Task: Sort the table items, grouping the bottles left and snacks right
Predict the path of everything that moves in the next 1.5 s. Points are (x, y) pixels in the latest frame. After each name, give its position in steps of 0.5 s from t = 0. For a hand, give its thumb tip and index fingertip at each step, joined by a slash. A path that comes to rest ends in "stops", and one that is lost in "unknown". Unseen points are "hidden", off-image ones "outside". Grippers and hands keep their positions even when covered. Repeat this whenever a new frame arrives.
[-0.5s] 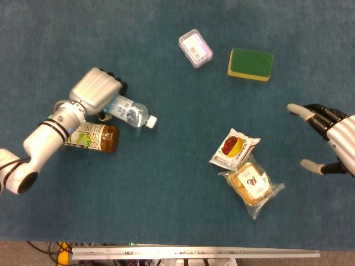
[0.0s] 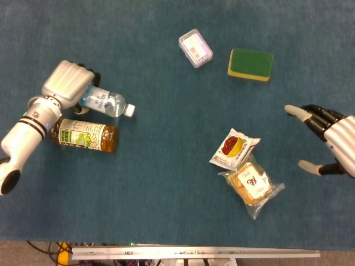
clear water bottle with blue label: (100, 100) (90, 107) stops
left robot hand: (86, 109)/(98, 80) (75, 116)/(92, 85) (70, 104)/(87, 66) (54, 96)/(58, 52)
right robot hand: (300, 163)/(286, 108) (299, 164)/(285, 109) (305, 159)/(292, 104) (337, 142)/(333, 84)

